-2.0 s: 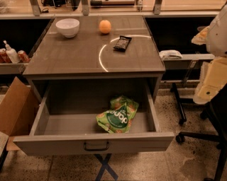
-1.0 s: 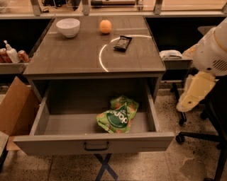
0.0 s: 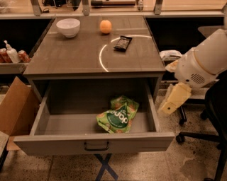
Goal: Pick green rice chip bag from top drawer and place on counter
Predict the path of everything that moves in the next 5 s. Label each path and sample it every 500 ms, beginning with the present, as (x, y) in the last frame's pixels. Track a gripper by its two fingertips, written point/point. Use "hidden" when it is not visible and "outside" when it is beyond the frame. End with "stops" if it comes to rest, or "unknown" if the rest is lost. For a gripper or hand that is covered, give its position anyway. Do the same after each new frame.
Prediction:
robot gripper with yellow fingers: (160, 113)/(166, 68) (150, 118)/(156, 74) (147, 120)/(151, 76) (144, 122)/(145, 79) (142, 123)/(141, 81) (140, 123)/(138, 83) (136, 123)/(133, 84) (132, 123)/(132, 86) (127, 124)/(128, 88) (123, 125)/(124, 90) (119, 125)/(120, 92)

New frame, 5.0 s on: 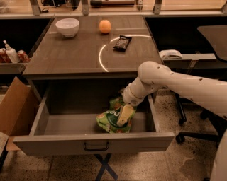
green rice chip bag: (118, 115) (117, 116) (117, 116) (117, 117) (117, 118) (119, 118) (123, 117) (127, 115) (128, 112) (130, 103) (135, 85)
robot gripper with yellow fingers: (119, 125)/(120, 92) (118, 124)/(118, 92) (116, 122)/(117, 93) (116, 121)/(116, 95) (116, 116)/(116, 98) (118, 110)/(117, 98) (123, 102)/(122, 96) (124, 99)/(123, 93) (126, 96)/(124, 91) (130, 87)/(128, 81) (137, 66)/(135, 59)

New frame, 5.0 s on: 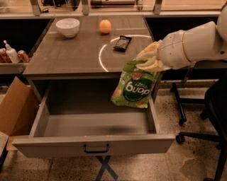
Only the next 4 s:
green rice chip bag: (135, 85) (135, 80) (131, 66) (126, 50) (123, 41) (120, 38) (120, 38) (121, 45) (123, 51)
robot gripper with yellow fingers: (137, 66)/(135, 59) (136, 61)/(135, 55) (133, 45)/(132, 38) (127, 27)/(127, 20) (123, 17)/(122, 11) (119, 16)/(118, 10) (117, 18)/(116, 12) (117, 36)/(117, 7) (120, 45)/(121, 1)

